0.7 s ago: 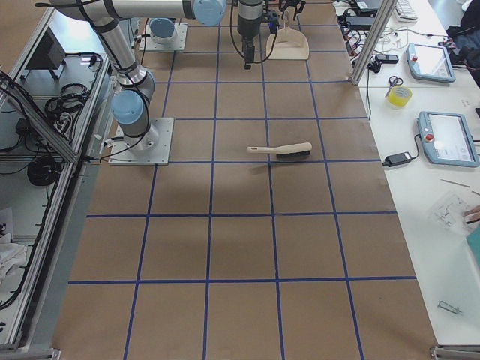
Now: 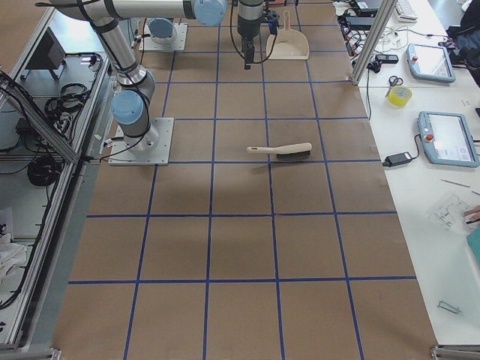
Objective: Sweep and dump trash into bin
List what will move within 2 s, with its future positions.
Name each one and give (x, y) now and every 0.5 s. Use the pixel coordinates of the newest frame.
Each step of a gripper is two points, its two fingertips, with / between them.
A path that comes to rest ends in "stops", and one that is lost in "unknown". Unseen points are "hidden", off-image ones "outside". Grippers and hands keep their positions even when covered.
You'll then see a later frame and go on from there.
robot's left gripper: (295, 7)/(285, 7) outside outside outside outside

